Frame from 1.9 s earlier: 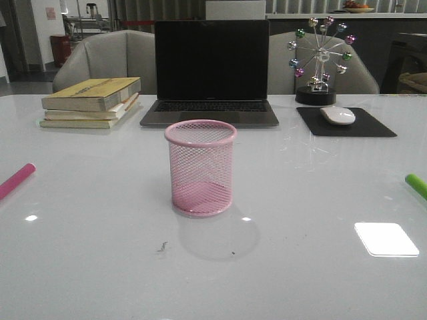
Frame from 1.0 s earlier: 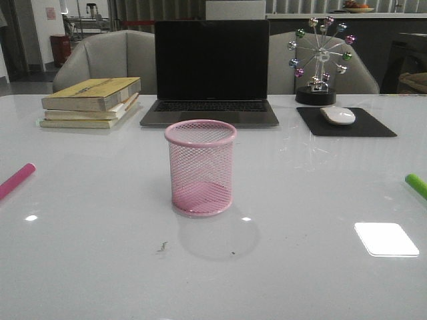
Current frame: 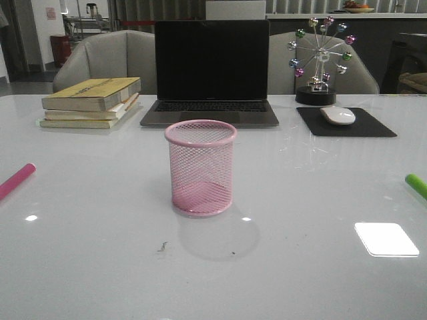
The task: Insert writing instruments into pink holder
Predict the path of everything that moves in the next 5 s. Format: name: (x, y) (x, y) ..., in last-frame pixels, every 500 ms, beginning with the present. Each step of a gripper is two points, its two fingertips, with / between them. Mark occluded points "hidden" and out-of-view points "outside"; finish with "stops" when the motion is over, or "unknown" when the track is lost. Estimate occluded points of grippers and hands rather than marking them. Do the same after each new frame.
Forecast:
green marker: (419, 187) (419, 187) (419, 187) (419, 187) (419, 187) (422, 189) (423, 192) (424, 186) (424, 169) (351, 70) (229, 47)
robot's right gripper: outside outside outside outside (406, 184)/outside (408, 192)/outside (414, 196)/outside (416, 201)/outside (416, 188)/outside (329, 36)/(351, 35) outside

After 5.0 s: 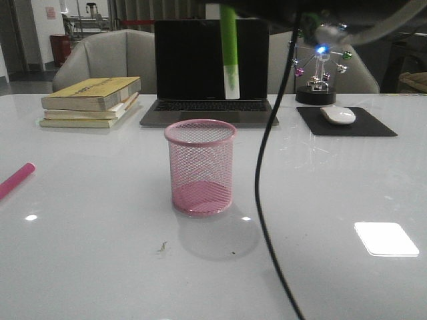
green marker: (230, 45) (198, 130) (197, 145) (197, 151) stops
pink marker: (13, 183) (13, 183) (13, 183) (13, 183) (13, 183) (13, 183) (13, 183) (12, 183) (9, 183) (8, 159) (45, 74)
robot's left gripper: outside outside outside outside outside outside outside/(3, 149) outside/(32, 176) (9, 178)/(31, 178) (14, 157)/(28, 157) (53, 17)/(68, 17)
robot's right gripper: outside (181, 106)/(201, 100) (199, 58)/(234, 52) (381, 24)/(418, 23) outside outside stops

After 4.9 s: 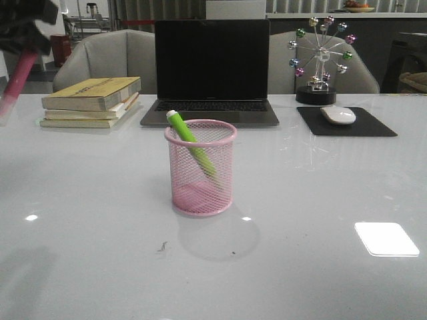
pink marker: (18, 80) (153, 51) (205, 95) (208, 146) (207, 155) stops
robot's left gripper: (35, 45)/(50, 45) outside (218, 68)/(232, 70) (211, 81)/(240, 85) outside/(193, 2) outside outside stops

